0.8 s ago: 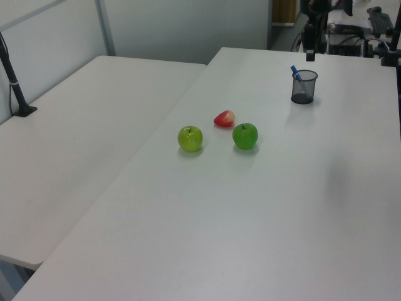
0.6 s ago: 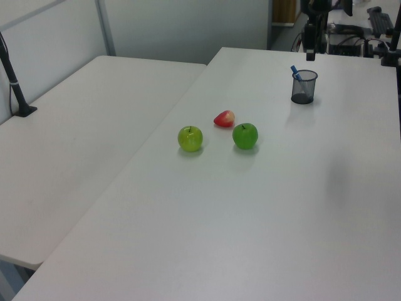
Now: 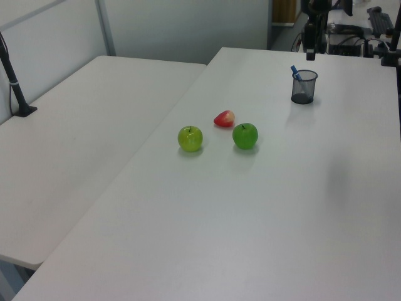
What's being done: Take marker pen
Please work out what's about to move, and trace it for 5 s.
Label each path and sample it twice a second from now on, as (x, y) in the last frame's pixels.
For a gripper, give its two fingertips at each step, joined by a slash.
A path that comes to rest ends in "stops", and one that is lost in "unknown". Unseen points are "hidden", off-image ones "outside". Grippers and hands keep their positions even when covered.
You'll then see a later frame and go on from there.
gripper: (316, 44)/(310, 59) (317, 44)/(310, 59) (320, 41)/(311, 54) (331, 33)/(321, 45) (340, 24)/(330, 34) (323, 29)/(312, 40) (306, 47)/(295, 58) (298, 59)/(290, 69) (292, 69)/(289, 73) stops

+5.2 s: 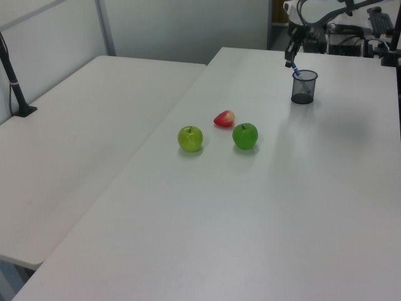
blue and white marker pen: (300, 77) (298, 61) (298, 46) (294, 51) (284, 79) (296, 104) (308, 125) (305, 147) (301, 160) (300, 165) (299, 168)
gripper: (290, 64)/(288, 66) (288, 45)/(286, 47) (291, 26)/(289, 28) (284, 31)/(282, 32) (269, 64)/(267, 66) (278, 91)/(276, 94) (288, 114)/(287, 117) (284, 140)/(283, 143) (280, 152)/(279, 155) (280, 151)/(278, 159) (280, 144)/(276, 160)

